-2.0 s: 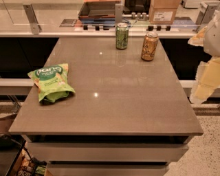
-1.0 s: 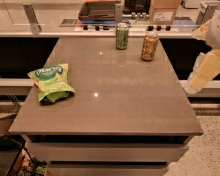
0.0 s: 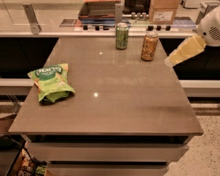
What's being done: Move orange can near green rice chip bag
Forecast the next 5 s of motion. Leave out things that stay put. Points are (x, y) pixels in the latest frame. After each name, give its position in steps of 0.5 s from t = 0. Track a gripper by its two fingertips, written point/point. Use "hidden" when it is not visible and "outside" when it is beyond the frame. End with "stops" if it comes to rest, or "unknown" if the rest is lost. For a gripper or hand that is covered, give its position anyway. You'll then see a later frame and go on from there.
robot gripper: (167, 63)/(195, 30) (162, 57)/(190, 29) (157, 54)/(184, 29) (150, 50)/(172, 30) (142, 46)/(159, 30) (140, 45)/(152, 32) (138, 44)/(148, 33) (138, 43)/(146, 34) (140, 41)/(144, 36) stops

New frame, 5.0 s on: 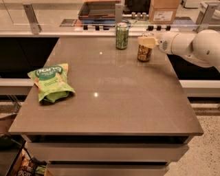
orange can: (146, 47) (143, 48) (141, 48) (131, 51) (118, 54) (106, 57) (99, 60) (97, 63) (97, 65) stops
robot gripper: (139, 40)/(143, 36) (137, 40)/(141, 36) (133, 41)/(137, 36) (122, 45)/(126, 38) (109, 49)/(112, 41) (97, 52)/(100, 44) (89, 54)/(93, 46) (87, 57)/(91, 49) (86, 61)/(91, 52) stops

